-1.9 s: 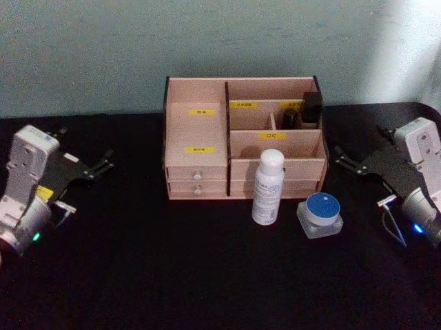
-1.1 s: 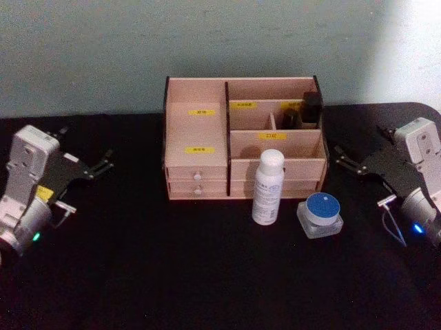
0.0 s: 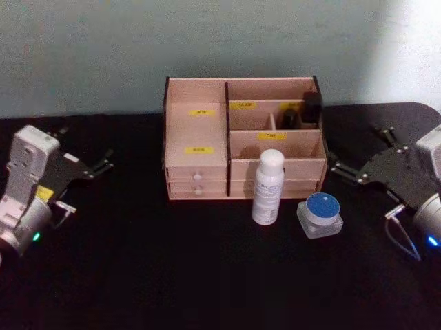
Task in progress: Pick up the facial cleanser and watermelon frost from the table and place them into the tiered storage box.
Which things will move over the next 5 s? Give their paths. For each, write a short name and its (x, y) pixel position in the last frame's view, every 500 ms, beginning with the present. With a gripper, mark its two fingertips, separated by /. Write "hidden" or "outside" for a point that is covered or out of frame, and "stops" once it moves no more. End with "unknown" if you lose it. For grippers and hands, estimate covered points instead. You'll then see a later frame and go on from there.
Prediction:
robot's right gripper: (330, 154)/(370, 126) (300, 184)/(334, 150) (280, 202)/(309, 169) (270, 203)/(297, 172) (266, 195)/(293, 166) (260, 194)/(287, 165) (255, 195)/(281, 166) (254, 195)/(280, 166) (254, 195)/(280, 166) (257, 190)/(276, 170) (259, 188)/(274, 171)

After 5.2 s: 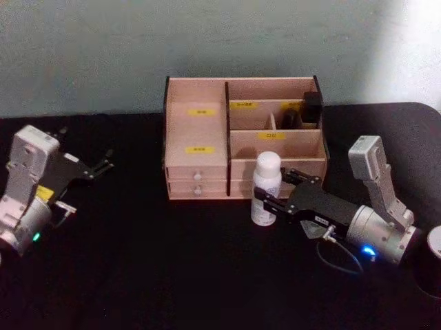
white cosmetic bottle: (266, 189) (265, 169) (265, 150) (268, 115) (268, 91) (263, 87) (260, 90) (259, 98) (260, 102) (261, 107) (261, 109)
robot's right gripper: (259, 188)/(274, 171) (257, 189)/(272, 171) (257, 154)/(273, 136) (264, 105)/(283, 89) (261, 88)/(280, 73) (255, 86)/(274, 71) (252, 89)/(271, 75) (252, 97)/(270, 83) (253, 104)/(271, 91) (255, 106)/(273, 93) (254, 107)/(274, 92)

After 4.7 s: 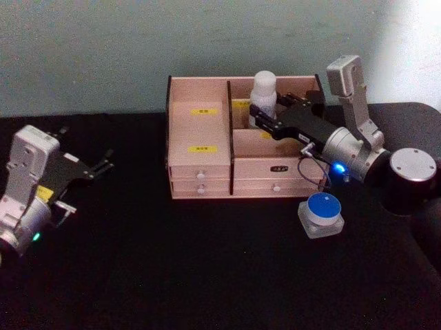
robot's right gripper: (255, 106)/(273, 93) (251, 109)/(277, 90) (249, 111)/(279, 89) (259, 108)/(290, 83) (294, 132)/(326, 104) (319, 184)/(349, 152) (317, 214)/(344, 182) (314, 218)/(341, 189) (313, 223)/(339, 195) stops

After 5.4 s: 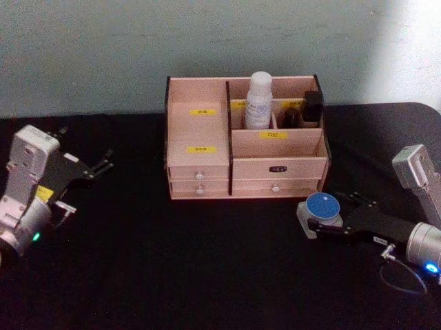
clear cream jar with blue lid: (320, 216) (320, 216) (320, 216) (320, 216) (319, 216) (319, 217) (304, 212) (280, 201) (244, 184) (221, 162) (207, 142)
robot's right gripper: (311, 221)/(338, 195) (311, 221)/(338, 195) (311, 221)/(338, 195) (313, 218)/(334, 197) (314, 216)/(333, 198) (315, 217)/(333, 199) (308, 217)/(324, 197) (277, 204)/(291, 181) (240, 186)/(253, 162) (217, 164)/(231, 142) (203, 142)/(218, 121)

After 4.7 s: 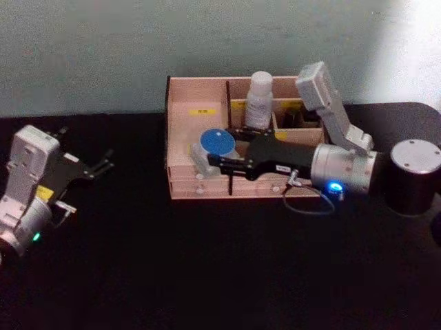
clear cream jar with blue lid: (214, 153) (204, 136) (203, 127) (203, 127) (202, 129) (201, 129) (201, 129) (195, 128) stops
robot's right gripper: (211, 154)/(226, 132) (199, 136)/(215, 115) (198, 126)/(216, 108) (198, 126)/(216, 110) (196, 128)/(214, 112) (196, 128)/(214, 112) (196, 130)/(215, 113) (194, 133)/(219, 110) (195, 129)/(220, 105) (199, 125)/(225, 99) (248, 156)/(272, 126)

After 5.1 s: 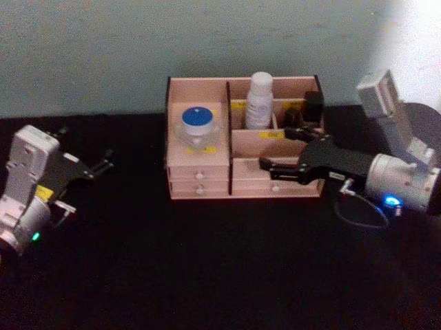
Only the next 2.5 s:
robot's right gripper: (265, 160)/(290, 130) (355, 139)/(394, 120) (369, 153)/(412, 140) stops

